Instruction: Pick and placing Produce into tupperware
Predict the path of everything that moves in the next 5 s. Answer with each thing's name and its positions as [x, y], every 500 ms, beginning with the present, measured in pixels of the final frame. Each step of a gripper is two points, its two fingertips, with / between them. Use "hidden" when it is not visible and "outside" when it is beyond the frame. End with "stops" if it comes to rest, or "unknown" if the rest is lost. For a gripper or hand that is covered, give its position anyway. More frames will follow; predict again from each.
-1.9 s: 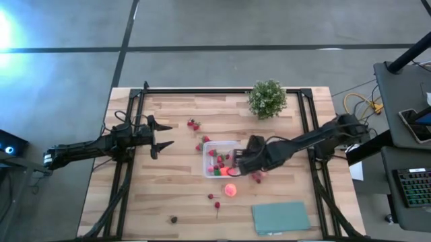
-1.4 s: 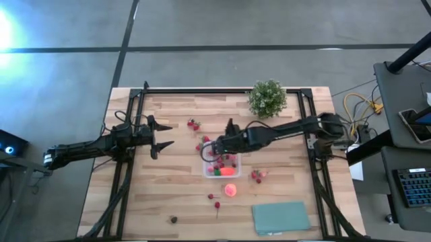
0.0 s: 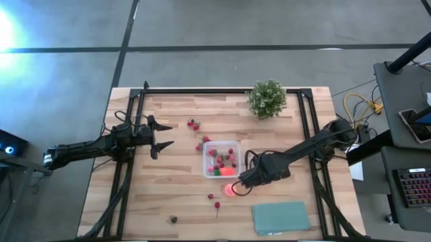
robot's right gripper: [259, 180]/[269, 178] [259, 178]/[267, 175] [259, 178]/[265, 174] [258, 175]/[263, 172] [256, 172]/[262, 169] [257, 172]/[261, 170] [249, 160]/[253, 160] [221, 147]/[227, 144] [244, 143]/[255, 139] [255, 182]/[266, 178] [255, 184]/[266, 183]

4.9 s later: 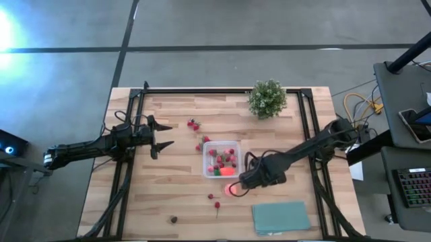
robot's right gripper: [253, 185]/[264, 184] [255, 186]/[264, 183] [254, 183]/[261, 180] [256, 182]/[262, 180] [258, 182]/[261, 181] [244, 180]/[246, 179] [220, 150]/[224, 148] [229, 151]/[236, 146] [249, 167]/[257, 165] [249, 173]/[257, 173] [248, 174]/[255, 173]

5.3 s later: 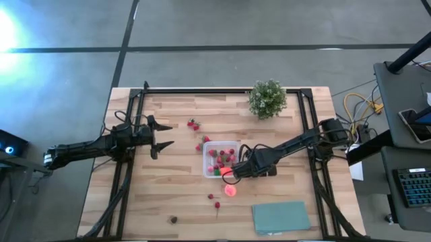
red strawberry: hidden hidden [250, 173] [250, 173] hidden hidden hidden hidden hidden [218, 152] [218, 152]
robot's right gripper: [247, 174]/[255, 173] [245, 170]/[253, 169] [246, 171]/[253, 171] [243, 174]/[249, 173] [223, 155]/[229, 153] [218, 151]/[227, 148] [211, 147]/[218, 145] [211, 143]/[217, 141] [216, 161]/[218, 160] [224, 183]/[233, 181] [223, 193]/[233, 191]

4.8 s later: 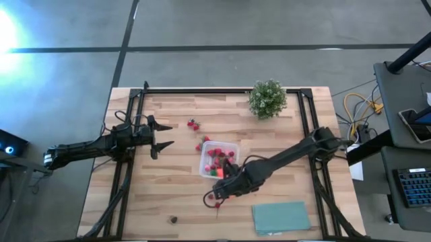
robot's right gripper: [223, 193]/[234, 191] [225, 195]/[237, 193] [225, 192]/[240, 188] [225, 189]/[240, 186] [226, 191]/[240, 188] [228, 193]/[241, 190] [228, 193]/[238, 190] [224, 176]/[234, 174] [222, 185]/[234, 181] [219, 191]/[234, 189] [222, 189]/[236, 188]

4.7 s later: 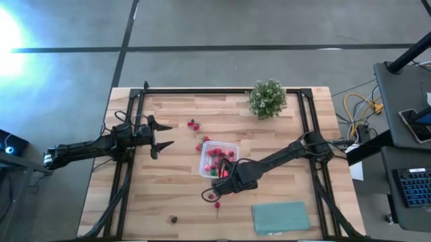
peach: [230, 190] [230, 190] [230, 190] [230, 189] [228, 189] hidden hidden hidden [223, 160] stops
robot's right gripper: [223, 188]/[238, 186] [223, 188]/[237, 187] [223, 189]/[237, 187] [224, 189]/[236, 188] [223, 189]/[232, 188] [215, 192]/[225, 190] [220, 164]/[230, 163] [217, 153]/[230, 150] [215, 180]/[228, 172] [212, 205]/[226, 198] [213, 209]/[226, 203]

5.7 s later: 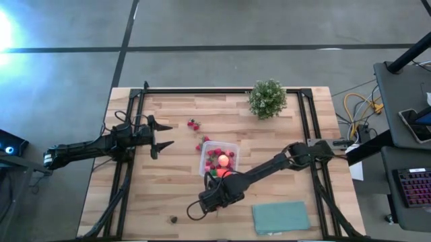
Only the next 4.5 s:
red cherry with stem: [218, 205] [218, 205] [218, 205] hidden hidden hidden hidden [212, 165] stops
robot's right gripper: [213, 207]/[223, 204] [214, 207]/[222, 205] [215, 206]/[221, 205] [215, 206]/[220, 205] [216, 181]/[221, 180] [215, 158]/[223, 156] [213, 196]/[221, 187] [210, 205]/[215, 196] [209, 201]/[213, 191] [207, 206]/[211, 196]

